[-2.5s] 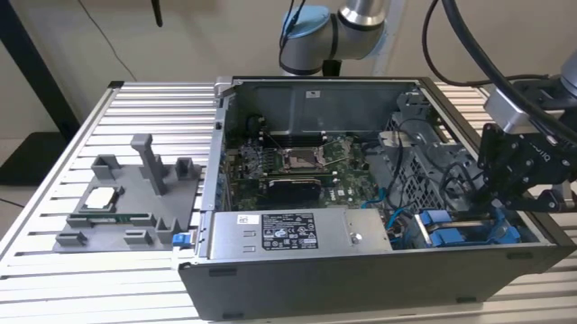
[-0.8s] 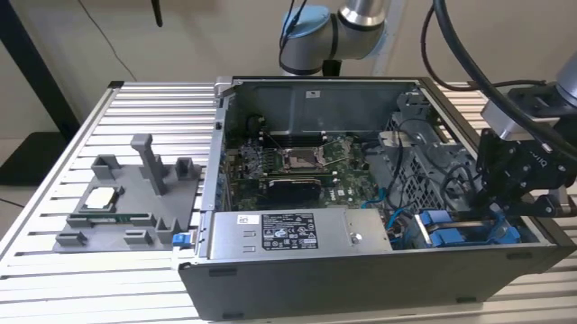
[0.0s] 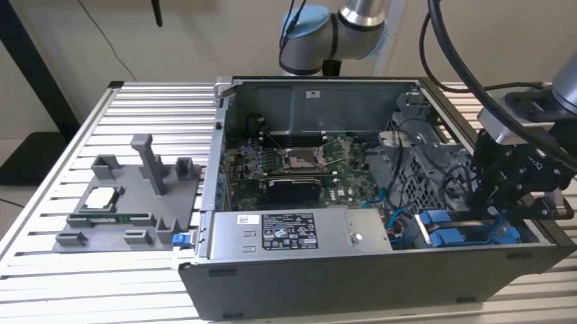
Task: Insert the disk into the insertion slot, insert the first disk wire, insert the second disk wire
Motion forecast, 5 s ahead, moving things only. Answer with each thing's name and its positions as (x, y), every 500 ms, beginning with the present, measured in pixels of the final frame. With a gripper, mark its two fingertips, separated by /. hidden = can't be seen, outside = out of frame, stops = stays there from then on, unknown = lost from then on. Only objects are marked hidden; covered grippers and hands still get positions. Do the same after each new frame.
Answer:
gripper: (475, 208)/(480, 215) (480, 198)/(487, 209) (484, 191)/(492, 201) (486, 187)/(493, 197) (486, 181)/(493, 192) (489, 177)/(495, 188) (492, 174)/(499, 184) (497, 173)/(504, 184) (503, 173)/(510, 184) (507, 174)/(515, 185) (509, 176)/(516, 186)

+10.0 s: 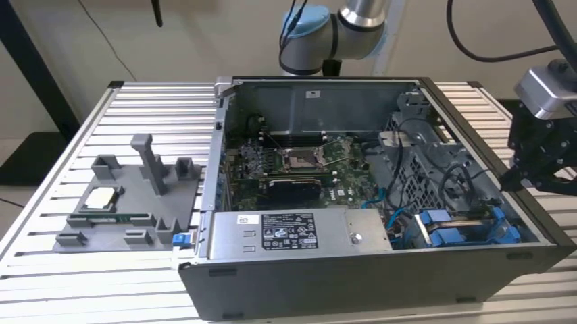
thin black disk cable: (470, 178) (466, 177) (463, 176) (459, 173) (456, 171) (452, 169) (450, 168) (447, 168) stops
gripper: (509, 183)/(512, 187) (505, 182)/(507, 186) (499, 180)/(501, 184) (493, 178)/(495, 182) (486, 175)/(488, 179) (480, 173)/(482, 177) (473, 171)/(475, 175) (467, 173)/(469, 176) (465, 175)/(467, 179) (465, 177)/(467, 181) (465, 180)/(467, 184)

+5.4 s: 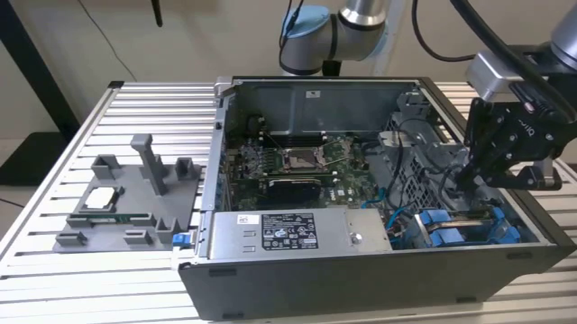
gripper: (464, 183)/(466, 187) (463, 186)/(466, 190) (464, 189)/(466, 193) (465, 191)/(467, 195) (465, 191)/(467, 195) (464, 193)/(467, 197) (468, 196)/(470, 200) (469, 200)/(471, 204) (469, 203)/(471, 207) stops

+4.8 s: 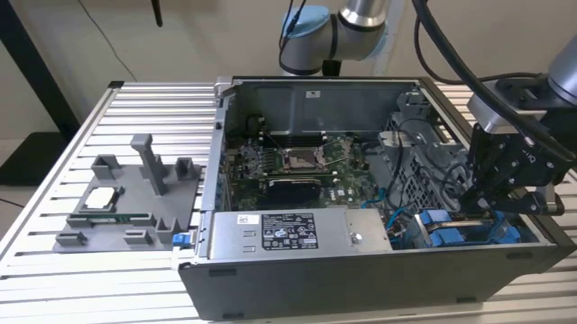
gripper: (469, 204)/(471, 208) (469, 205)/(471, 209) (468, 205)/(470, 209) (468, 204)/(470, 208) (469, 205)/(471, 209) (468, 205)/(471, 209) (468, 205)/(470, 209) (467, 206)/(470, 210) (466, 203)/(471, 213) (470, 194)/(477, 208) (473, 189)/(482, 202)

